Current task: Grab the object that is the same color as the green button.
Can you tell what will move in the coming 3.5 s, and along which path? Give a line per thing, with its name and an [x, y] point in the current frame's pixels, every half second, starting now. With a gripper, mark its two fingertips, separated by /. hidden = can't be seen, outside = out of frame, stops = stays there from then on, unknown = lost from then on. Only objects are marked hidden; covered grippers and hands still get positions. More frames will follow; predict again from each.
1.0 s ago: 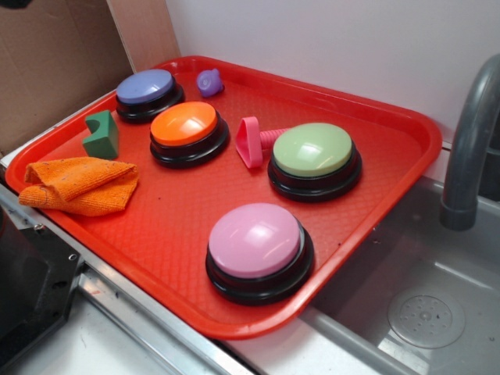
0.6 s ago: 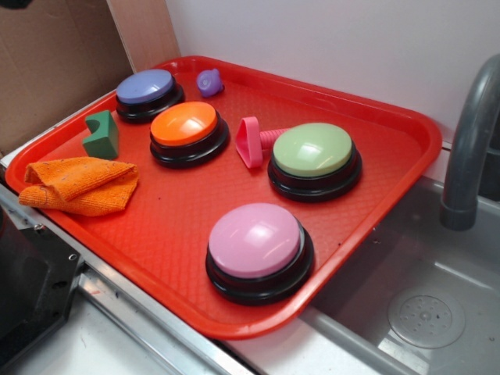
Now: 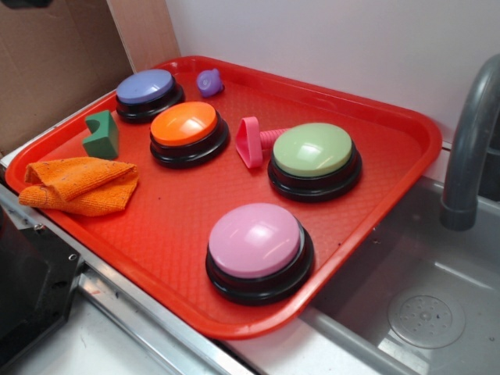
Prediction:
green arch block: [102, 135] [102, 135] [102, 135] [104, 136] [106, 136] [103, 129] [79, 92] [60, 62]
robot's right gripper: outside/[41, 4] [15, 39]/[75, 29] [38, 83]/[95, 68] [72, 120]/[122, 101] [97, 146]/[145, 130] [116, 148]/[146, 138] [96, 122]/[123, 117] [79, 65]/[105, 67]

